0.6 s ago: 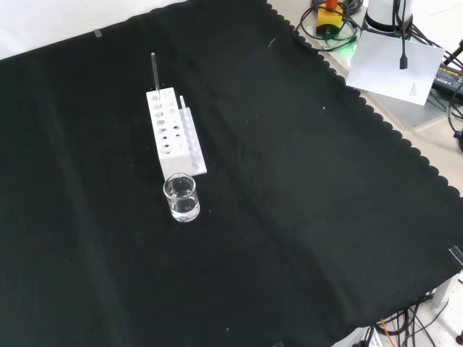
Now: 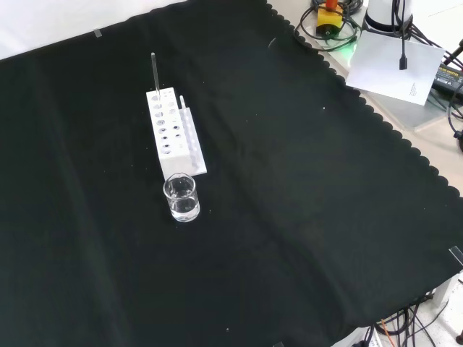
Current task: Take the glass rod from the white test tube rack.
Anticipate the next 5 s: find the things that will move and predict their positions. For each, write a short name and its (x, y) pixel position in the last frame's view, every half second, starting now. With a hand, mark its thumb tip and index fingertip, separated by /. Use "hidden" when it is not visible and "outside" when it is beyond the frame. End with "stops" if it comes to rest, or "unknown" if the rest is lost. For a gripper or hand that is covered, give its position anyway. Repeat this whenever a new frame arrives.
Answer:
white and black robot hand: outside outside outside outside outside (184, 1)/(124, 0) (173, 20)/(114, 6) (169, 33)/(112, 20) (168, 45)/(119, 38) (166, 58)/(127, 56) (164, 65)/(135, 66)

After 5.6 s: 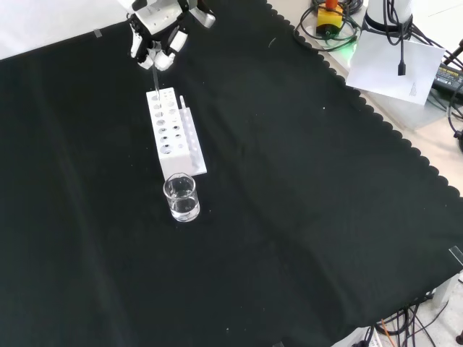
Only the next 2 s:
clear glass rod: (157, 90) (157, 87) (160, 73) (164, 57) (165, 48)
white and black robot hand: (160, 64)/(147, 64) (161, 60)/(148, 62) (166, 43)/(154, 44) (172, 25)/(159, 25) (174, 13)/(161, 12)

